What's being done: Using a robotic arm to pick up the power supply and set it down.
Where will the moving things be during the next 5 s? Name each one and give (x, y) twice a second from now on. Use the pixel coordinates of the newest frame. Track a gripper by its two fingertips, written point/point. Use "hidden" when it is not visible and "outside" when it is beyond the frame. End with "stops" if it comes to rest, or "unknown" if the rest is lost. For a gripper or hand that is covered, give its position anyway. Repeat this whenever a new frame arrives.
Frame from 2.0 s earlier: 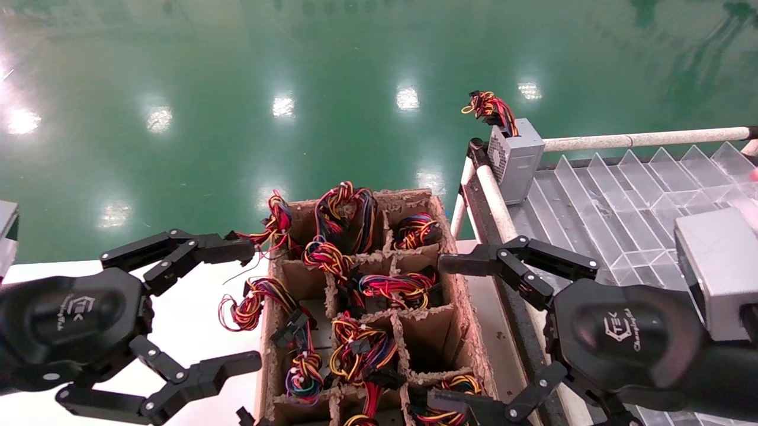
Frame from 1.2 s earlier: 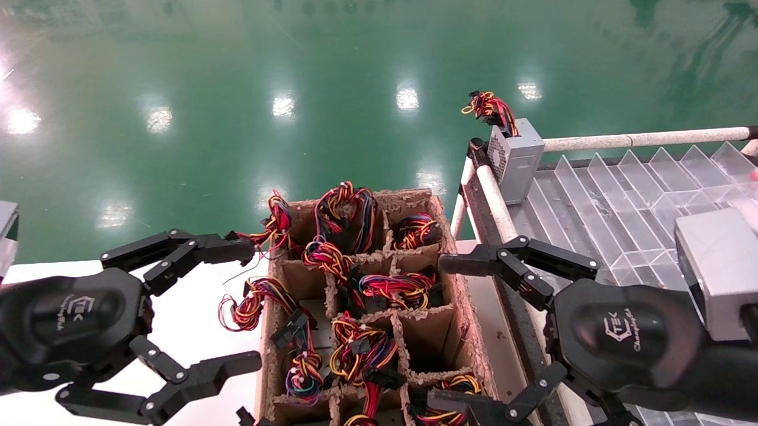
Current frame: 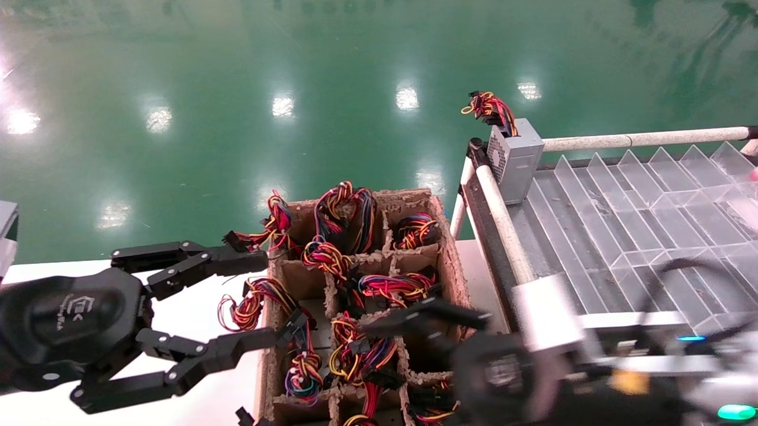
grey power supply with coloured cables: (261, 422) (249, 424) (250, 424) (251, 424) (249, 425) (263, 420) (290, 350) (384, 226) (499, 142) (549, 136) (551, 144)
robot's left gripper: (248, 340)/(243, 267) (256, 315)/(253, 284) (257, 303)/(256, 295) stops
robot's right gripper: outside/(379, 339) outside outside outside outside outside (313, 329)/(311, 297) (457, 68)/(460, 40) outside (604, 33)/(611, 23) (598, 55)/(604, 48)

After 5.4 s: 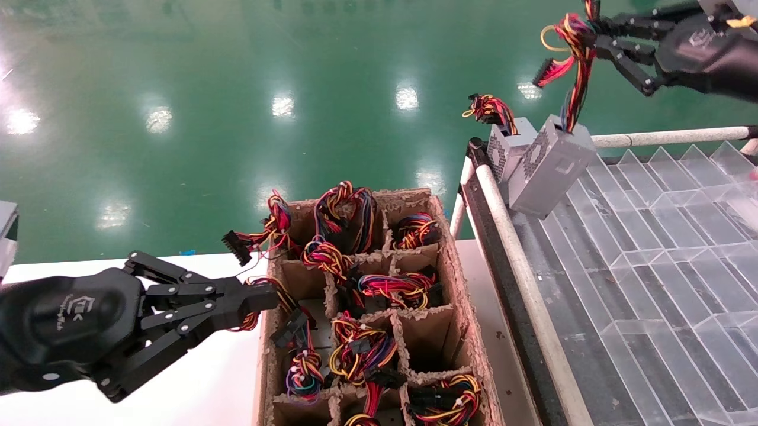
grey power supply with coloured cables: (553, 150) (542, 159) (525, 159) (520, 170) (517, 179) (515, 186) stops
robot's left gripper: (257, 301)/(257, 296) (257, 301)/(257, 296) (257, 301)/(257, 296) (257, 301)/(257, 296) (257, 301)/(257, 296) (257, 301)/(257, 296) (257, 301)/(257, 296) (257, 303)/(256, 295) (256, 316)/(253, 283) (247, 340)/(242, 266) (240, 353)/(234, 259)
robot's right gripper: (601, 40)/(607, 33) (579, 50)/(584, 43) (547, 59)/(552, 52) (514, 91)/(518, 84) (508, 93)/(514, 83) (505, 88)/(520, 60) (489, 109)/(515, 62) (468, 150)/(495, 97) (459, 206)/(481, 146) (457, 306)/(468, 224) (460, 408)/(460, 296)

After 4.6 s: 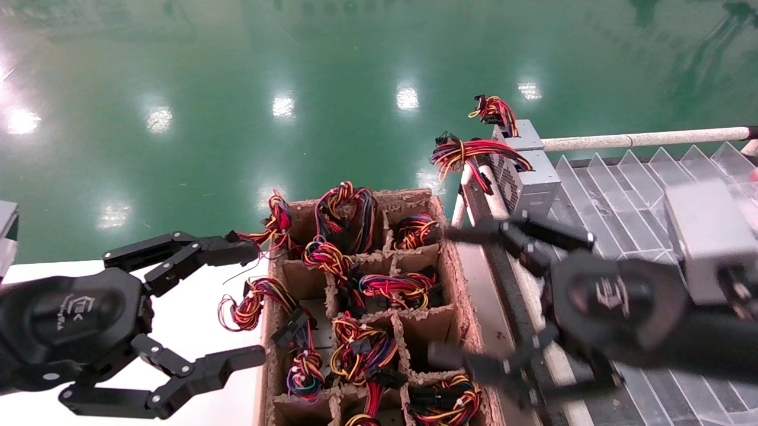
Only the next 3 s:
robot's right gripper: (457, 333)/(466, 244) (460, 409)/(460, 297) (459, 392)/(461, 285) (459, 386)/(461, 282) stops

